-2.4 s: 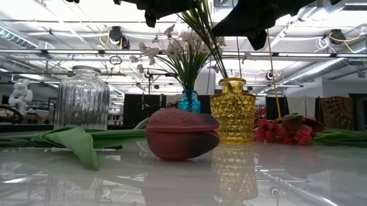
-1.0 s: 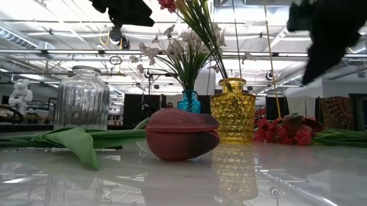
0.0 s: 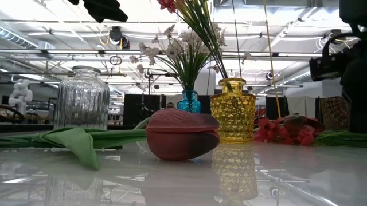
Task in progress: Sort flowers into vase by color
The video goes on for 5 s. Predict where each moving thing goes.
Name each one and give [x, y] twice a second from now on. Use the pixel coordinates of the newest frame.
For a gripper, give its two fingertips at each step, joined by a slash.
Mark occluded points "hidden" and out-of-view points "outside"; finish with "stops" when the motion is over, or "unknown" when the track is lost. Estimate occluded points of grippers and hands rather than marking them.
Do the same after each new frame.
red blossom bunch with grassy leaves: [309, 134] [311, 130] [303, 73] [348, 110] [329, 98] [308, 62] [299, 16] [313, 10] hidden hidden hidden
dark red tulip with green stem: [296, 124] [299, 124] [290, 62] [324, 116] [287, 125] [265, 130] stops
robot's left gripper: [127, 20]/[118, 9] [126, 17]/[117, 6] [126, 17]/[117, 6] [130, 9]/outside [132, 5]/outside [132, 5]/outside outside outside outside outside outside
robot's right gripper: [354, 138]/[353, 137] [356, 136]/[356, 136] [335, 72]/[335, 72] outside [343, 66]/[343, 65] [335, 69]/[335, 69] outside outside outside outside outside

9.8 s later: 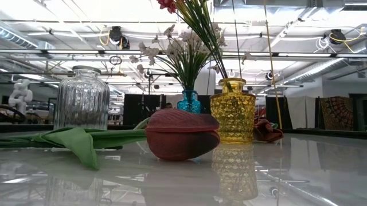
red blossom bunch with grassy leaves: hidden hidden [245, 31] [242, 34] [240, 35] [243, 35] [247, 34] [250, 33] [253, 32] stops
robot's right gripper: outside outside outside [239, 3]/[240, 4] [233, 19]/[233, 20] [229, 20]/[231, 31] [246, 3]/[245, 26] outside/[263, 19] [286, 15]/[279, 36] [299, 52]/[294, 62] [306, 60]/[302, 70]

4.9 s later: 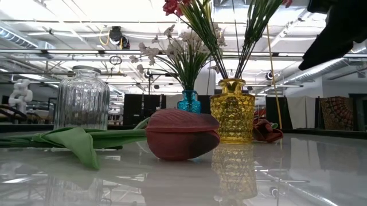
red blossom bunch with grassy leaves: [37, 143] [37, 143] [37, 143] [37, 143] [37, 144] hidden hidden [13, 112] hidden hidden hidden
dark red tulip with broad leaves: [136, 137] [136, 137] [136, 137] [136, 137] [136, 137] [126, 136] [120, 137] [131, 143] [133, 144] stops
robot's right gripper: [303, 59]/[300, 68] [308, 60]/[304, 71] [315, 60]/[309, 74] [318, 60]/[312, 75] [311, 38]/[307, 55] [294, 18]/[293, 32] outside/[289, 2] outside outside outside outside

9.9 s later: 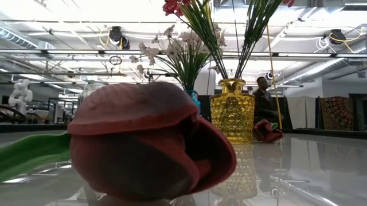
red blossom bunch with grassy leaves: [255, 31] [255, 31] [255, 31] [255, 31] [255, 31] [255, 31] [255, 31] [255, 31] [254, 31] [249, 30] [246, 29]
red blossom bunch with grassy leaves: hidden hidden hidden hidden hidden hidden [225, 8] [229, 28] [227, 34] stops

